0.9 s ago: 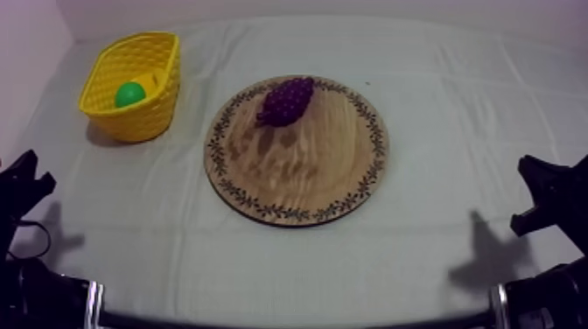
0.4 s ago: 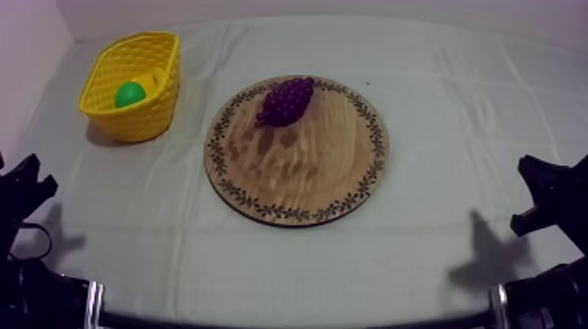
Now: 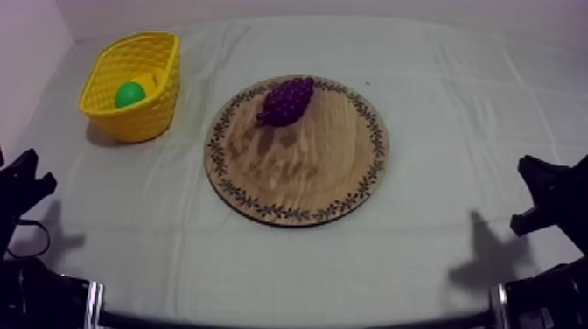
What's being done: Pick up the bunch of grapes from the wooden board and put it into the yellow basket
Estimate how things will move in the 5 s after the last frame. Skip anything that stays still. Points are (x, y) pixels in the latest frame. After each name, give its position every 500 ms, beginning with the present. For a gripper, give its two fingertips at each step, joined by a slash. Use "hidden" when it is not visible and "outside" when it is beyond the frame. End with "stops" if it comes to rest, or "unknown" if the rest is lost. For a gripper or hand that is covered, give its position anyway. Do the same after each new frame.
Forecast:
purple bunch of grapes: (287, 102) (287, 102) (287, 102) (287, 102) (287, 102) (287, 102) (287, 102) (287, 102) (287, 102) (294, 104) (302, 105)
robot's left gripper: (38, 157)/(38, 157) (25, 111)/(25, 111) (44, 30)/(44, 30) outside (191, 18)/(191, 18) (233, 46)/(241, 53) (220, 45)/(266, 82) (238, 65)/(287, 94) (262, 87)/(304, 117) (281, 97)/(320, 126) (286, 97)/(327, 120)

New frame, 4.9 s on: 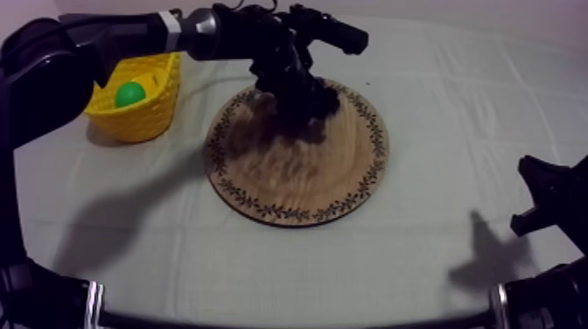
purple bunch of grapes: (300, 104) (306, 108) (288, 92) (202, 53) (154, 48) (131, 66) (147, 77) stops
robot's left gripper: (285, 97)/(326, 121) (292, 105)/(323, 124) (276, 93)/(307, 113) (194, 64)/(227, 79) (128, 51)/(163, 52) (125, 74)/(158, 74) (117, 68)/(165, 65) (111, 39)/(136, 35) (69, 10)/(71, 9) (25, 81)/(26, 81) (47, 153)/(48, 153)

